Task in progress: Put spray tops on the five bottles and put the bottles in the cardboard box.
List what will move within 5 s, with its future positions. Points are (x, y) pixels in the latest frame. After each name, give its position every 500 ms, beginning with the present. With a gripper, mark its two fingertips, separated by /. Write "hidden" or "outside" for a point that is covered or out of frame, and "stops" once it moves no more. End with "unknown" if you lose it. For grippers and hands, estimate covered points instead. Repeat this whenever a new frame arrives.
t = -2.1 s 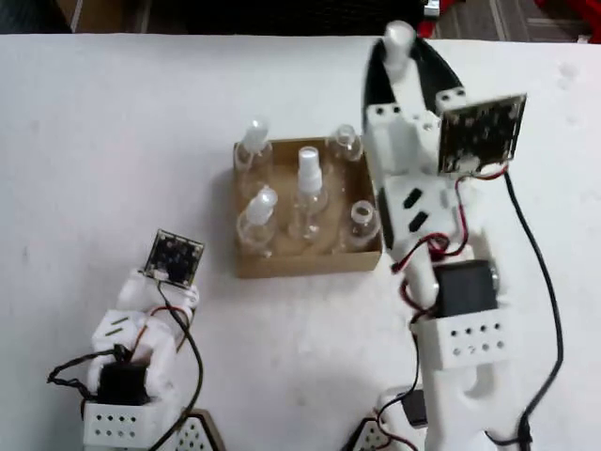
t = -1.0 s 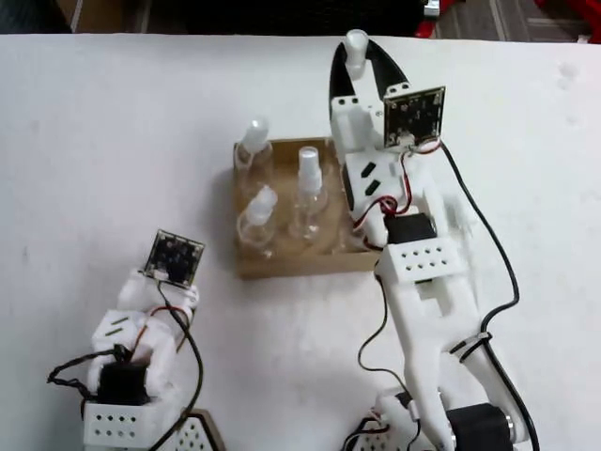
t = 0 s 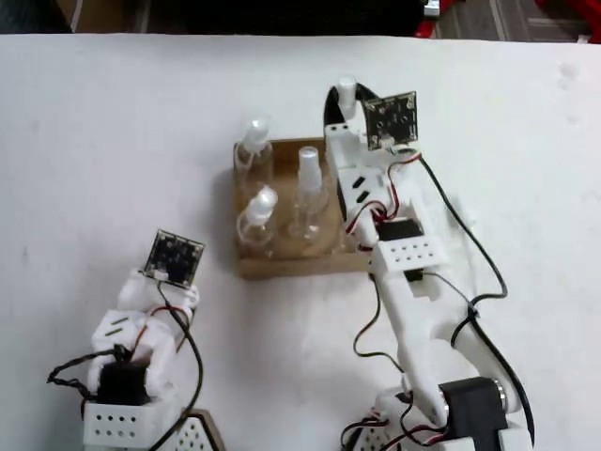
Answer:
white spray top with tube: (347, 100) (352, 127) (351, 129) stops
right gripper: (333, 86)/(357, 84) (337, 103)/(372, 97) (404, 99)/(441, 98) (472, 94)/(510, 100) (533, 105)/(571, 117) (535, 152)/(570, 163) (502, 183)/(535, 193) (467, 195)/(498, 200) (455, 204)/(483, 209) (452, 210)/(476, 212) (460, 200)/(476, 201)

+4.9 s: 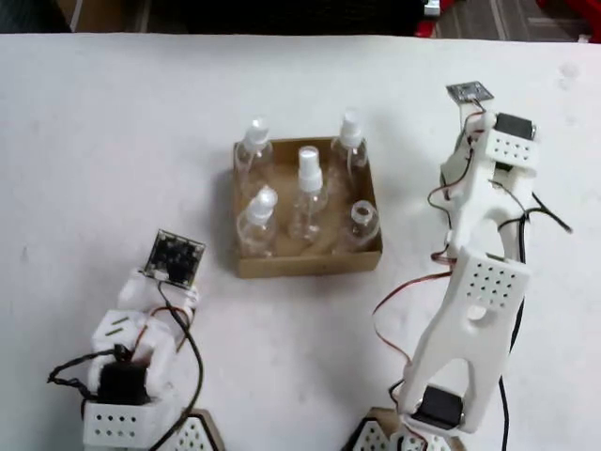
white spray top with tube: hidden hidden hidden hidden (403, 115) (373, 101) (365, 102) (366, 103) (364, 112) (362, 122) (360, 131)
right gripper: (454, 208)/(470, 209) (483, 170)/(500, 171) (483, 165)/(501, 165) (446, 148)/(470, 144) (396, 101)/(423, 96) (351, 73)/(377, 66) (344, 81)/(368, 72) (345, 82)/(369, 71) (341, 90)/(366, 79) (338, 98)/(363, 87) (335, 106)/(361, 95)

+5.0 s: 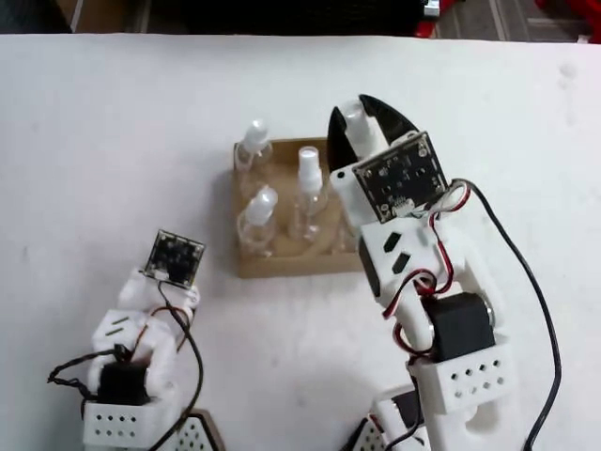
white spray top with tube: (360, 131) (350, 148) (344, 165) (359, 173) (370, 195) (368, 205) stops
left gripper: (170, 287)/(177, 288) (170, 287)/(177, 288) (170, 287)/(177, 288) (170, 287)/(177, 288) (170, 287)/(177, 288) (170, 287)/(177, 288) (170, 287)/(177, 288) (170, 287)/(177, 288) (161, 262)/(169, 264) (151, 232)/(158, 233) (151, 241)/(159, 242)
right gripper: (335, 106)/(361, 95) (329, 128)/(351, 117) (324, 146)/(345, 136) (343, 150)/(363, 145) (355, 174)/(376, 169) (353, 183)/(374, 179) (374, 165)/(399, 160) (394, 147)/(423, 141) (409, 175)/(432, 171) (422, 215)/(437, 214) (420, 252)/(431, 252)

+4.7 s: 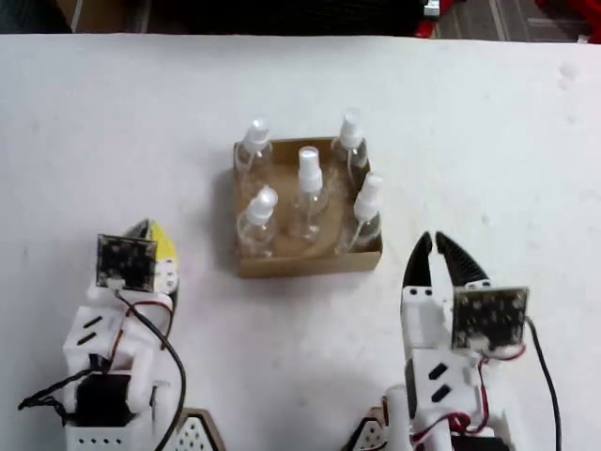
left gripper: (146, 220)/(154, 221) (154, 255)/(162, 257) (162, 291)/(169, 293) (166, 302)/(174, 304) stops
right gripper: (427, 231)/(439, 231) (416, 266)/(426, 265) (404, 300)/(413, 299) (402, 308)/(410, 307) stops

